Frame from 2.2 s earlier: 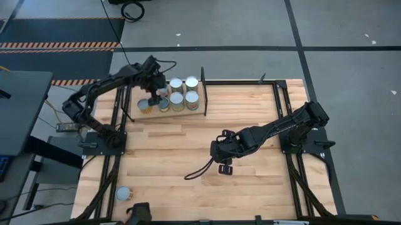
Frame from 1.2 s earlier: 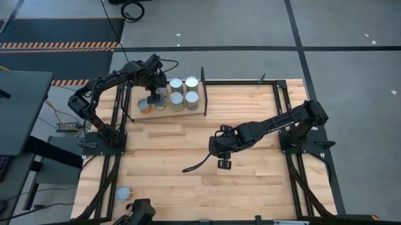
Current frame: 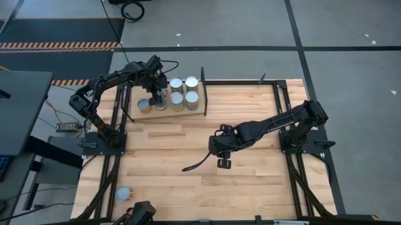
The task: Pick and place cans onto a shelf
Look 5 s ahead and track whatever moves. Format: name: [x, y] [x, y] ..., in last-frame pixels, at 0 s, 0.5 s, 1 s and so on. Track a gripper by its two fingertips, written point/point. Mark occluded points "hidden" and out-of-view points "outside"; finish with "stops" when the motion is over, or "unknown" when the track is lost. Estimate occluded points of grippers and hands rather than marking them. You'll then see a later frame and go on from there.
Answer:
robot's left gripper: [161, 91]/[162, 102] [159, 90]/[161, 100] [157, 91]/[160, 102] [143, 132]/[144, 146] [129, 177]/[129, 192] [122, 185]/[121, 201] stops
robot's right gripper: [217, 152]/[217, 147] [216, 151]/[217, 146] [216, 151]/[216, 145] [214, 161]/[215, 155] [206, 176]/[207, 169] [206, 177]/[207, 170] [206, 177]/[207, 168] stops

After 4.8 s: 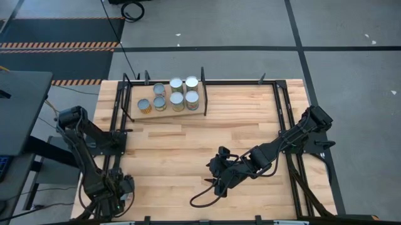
short can with red and white label: [125, 194] [125, 194] [125, 194] [126, 193] hidden [148, 123] [143, 86] [142, 80] [142, 87] [142, 90] [143, 90]
robot's left gripper: [121, 184]/[122, 201] [120, 185]/[121, 202] [122, 187]/[122, 204] [124, 185]/[124, 199] [142, 161]/[141, 174] [144, 112]/[146, 124] [139, 81]/[142, 92] [137, 77]/[142, 85] [138, 84]/[143, 91] stops
robot's right gripper: [205, 180]/[207, 166] [205, 181]/[207, 167] [205, 181]/[208, 168] [206, 182]/[208, 169] [212, 169]/[213, 156] [220, 134]/[223, 123] [230, 139]/[231, 129] [227, 141]/[228, 131] stops

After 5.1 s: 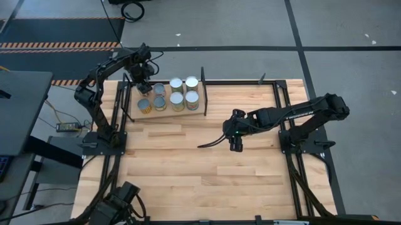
robot's left gripper: [141, 85]/[146, 92] [141, 86]/[146, 93] [140, 87]/[146, 95] [139, 86]/[145, 94] [146, 77]/[152, 83] [165, 98]/[165, 100] [167, 114]/[167, 115] [159, 129]/[159, 130] [155, 129]/[155, 129] [156, 127]/[156, 128] [156, 125]/[156, 126]
robot's right gripper: [226, 138]/[227, 128] [226, 139]/[227, 129] [226, 139]/[227, 129] [226, 139]/[227, 129] [220, 133]/[220, 125] [216, 123]/[216, 123] [234, 118]/[234, 117] [245, 123]/[245, 122] [255, 126]/[255, 125] [249, 131]/[249, 130] [250, 133]/[250, 132]

